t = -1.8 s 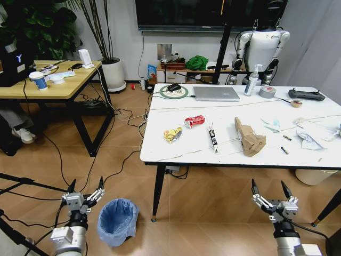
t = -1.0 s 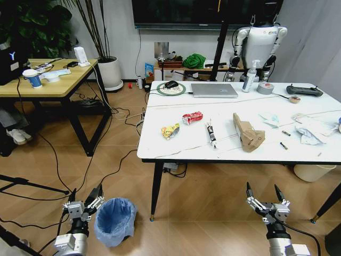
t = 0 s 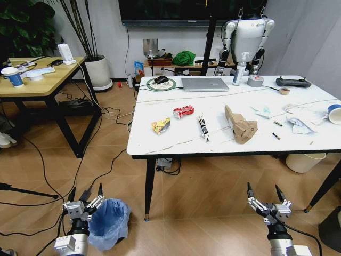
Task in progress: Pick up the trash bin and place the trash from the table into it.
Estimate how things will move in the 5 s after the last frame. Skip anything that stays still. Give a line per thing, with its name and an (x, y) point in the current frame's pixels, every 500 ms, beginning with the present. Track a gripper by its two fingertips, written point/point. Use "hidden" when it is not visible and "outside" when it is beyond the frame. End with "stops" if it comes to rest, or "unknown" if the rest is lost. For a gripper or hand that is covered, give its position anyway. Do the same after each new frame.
trash bin with blue liner: (109, 224) (105, 226) (94, 232) (87, 235) (91, 233) (100, 226) (107, 221) (111, 218) (113, 215) (112, 214) (111, 212)
black and white chopstick packet: (204, 127) (198, 125) (184, 122) (176, 121) (182, 119) (195, 117) (206, 117) (213, 117) (218, 116) (219, 112) (221, 108)

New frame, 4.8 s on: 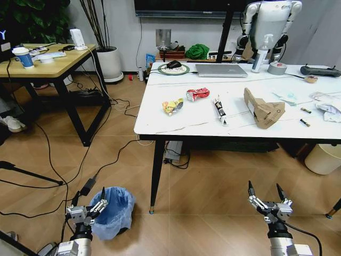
trash bin with blue liner: (111, 213) (110, 211) (109, 210) (108, 208) (107, 207) (107, 206) (107, 206) (107, 206) (107, 206) (109, 211) (111, 214)
black and white chopstick packet: (220, 110) (221, 106) (223, 101) (224, 96) (226, 90) stops
robot's left gripper: (80, 193)/(102, 189) (77, 194)/(100, 191) (75, 200)/(98, 196) (74, 201)/(97, 197) (71, 204)/(94, 199) (70, 207)/(91, 201) (70, 210)/(91, 204) (72, 213)/(92, 206) (78, 211)/(89, 208) (85, 211)/(86, 211) (86, 211)/(86, 211)
robot's right gripper: (275, 185)/(252, 183) (271, 184)/(248, 183) (267, 187)/(244, 185) (267, 187)/(244, 185) (265, 187)/(243, 185) (261, 190)/(239, 188) (257, 196)/(235, 194) (258, 196)/(236, 195) (257, 195)/(235, 194) stops

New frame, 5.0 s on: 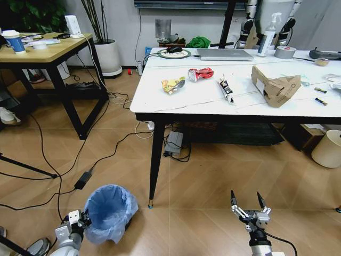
trash bin with blue liner: (111, 214) (118, 217) (126, 220) (133, 223) (139, 221) (145, 220) (150, 218) (150, 218) (151, 219) stops
black and white chopstick packet: (226, 89) (226, 89) (226, 89) (226, 89) (226, 89) (226, 89) (226, 90) (225, 95) (223, 100) (222, 104) (221, 109)
robot's left gripper: (86, 211)/(86, 211) (94, 204)/(94, 204) (103, 206)/(103, 206) (108, 210)/(109, 210) (110, 201)/(110, 201) (122, 203)/(122, 203) (125, 199)/(125, 199) (125, 200)/(125, 200) (125, 201)/(125, 201) (125, 202)/(125, 202) (126, 205)/(126, 205)
robot's right gripper: (256, 193)/(234, 193) (256, 194)/(234, 194) (258, 195)/(236, 195) (258, 196)/(236, 197) (259, 199)/(236, 200) (259, 201)/(236, 202) (261, 202)/(238, 202) (264, 204)/(240, 204) (264, 202)/(241, 203) (265, 201)/(242, 201) (266, 199)/(242, 199)

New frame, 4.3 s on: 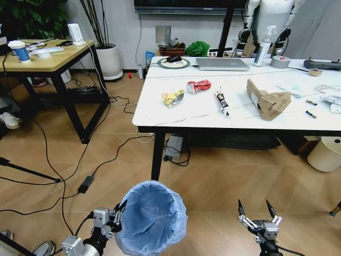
trash bin with blue liner: (151, 219) (152, 220) (154, 221) (155, 222) (154, 221) (153, 221) (152, 220) (156, 220) (161, 222) stops
black and white chopstick packet: (222, 102) (221, 107) (220, 112) (219, 116) (217, 120) (216, 124) (215, 127) (215, 131) (213, 134) (212, 137) (212, 141)
robot's left gripper: (125, 202)/(125, 202) (126, 204)/(126, 204) (127, 206)/(127, 206) (127, 208)/(127, 208) (127, 207)/(127, 207) (127, 207)/(127, 207) (125, 204)/(125, 204) (129, 205)/(129, 205) (132, 209)/(132, 209) stops

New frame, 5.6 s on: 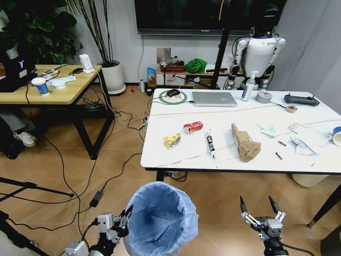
trash bin with blue liner: (161, 221) (158, 220) (158, 220) (157, 219) (152, 220) (156, 223) (156, 224) (152, 225) (149, 226) (145, 226) (143, 225)
robot's left gripper: (131, 207)/(131, 207) (129, 207)/(129, 207) (130, 205)/(130, 205) (129, 204)/(129, 204) (127, 204)/(127, 204) (124, 204)/(124, 204) (129, 209)/(129, 209) (126, 210)/(126, 210) (117, 214)/(117, 214) (112, 212)/(112, 212) (111, 213)/(111, 213)
robot's right gripper: (267, 197)/(243, 199) (267, 197)/(243, 199) (266, 197)/(242, 198) (266, 197)/(242, 198) (266, 197)/(242, 199) (265, 196)/(242, 199) (279, 186)/(254, 186) (272, 149)/(248, 150) (245, 147)/(225, 148) (228, 144)/(210, 144) (217, 147)/(201, 148)

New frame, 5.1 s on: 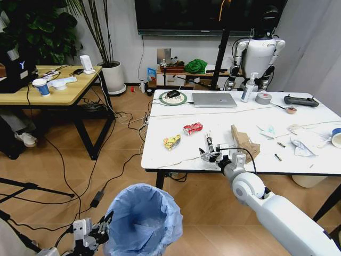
trash bin with blue liner: (143, 225) (144, 233) (145, 233) (146, 231) (150, 228) (155, 225) (158, 224) (158, 218) (167, 212) (177, 213) (186, 213)
black and white chopstick packet: (210, 146) (210, 146) (210, 146) (211, 144) (216, 130) (215, 122) (187, 161) (184, 182) (184, 183) (182, 185) (181, 187)
robot's left gripper: (111, 213)/(111, 213) (114, 219)/(114, 219) (115, 217)/(115, 217) (116, 216)/(116, 216) (122, 212)/(122, 212) (128, 207)/(128, 207) (131, 208)/(131, 208) (130, 201)/(130, 201) (136, 194)/(136, 194) (151, 196)/(151, 196) (159, 193)/(159, 193)
robot's right gripper: (218, 148)/(201, 149) (220, 148)/(203, 149) (216, 149)/(205, 150) (214, 150)/(212, 150) (224, 140)/(224, 140) (224, 123)/(224, 123) (199, 166)/(199, 166) (201, 182)/(201, 182) (198, 182)/(198, 182) (199, 186)/(199, 186) (197, 186)/(197, 186)

